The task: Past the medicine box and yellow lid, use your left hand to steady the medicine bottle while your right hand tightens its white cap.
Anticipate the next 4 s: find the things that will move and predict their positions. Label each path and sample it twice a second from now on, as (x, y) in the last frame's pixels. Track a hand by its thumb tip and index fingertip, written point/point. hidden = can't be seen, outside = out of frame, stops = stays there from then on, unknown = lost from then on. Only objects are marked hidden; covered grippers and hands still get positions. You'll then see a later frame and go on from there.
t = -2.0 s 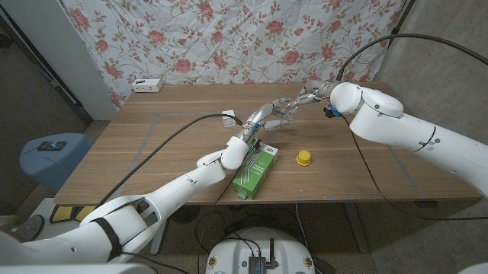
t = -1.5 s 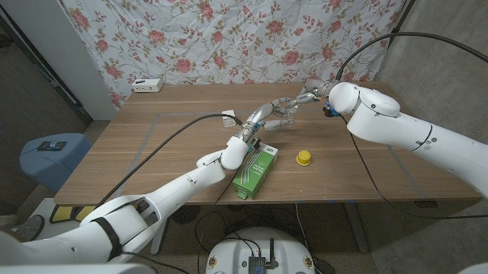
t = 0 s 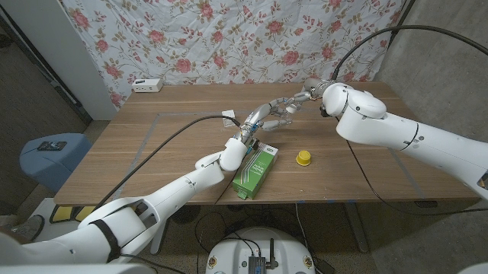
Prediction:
right hand: (285, 104)/(300, 103) (286, 103)/(299, 102) (288, 102)/(299, 102) (288, 103)/(298, 100) (287, 107)/(294, 98) (286, 110)/(292, 100) stops

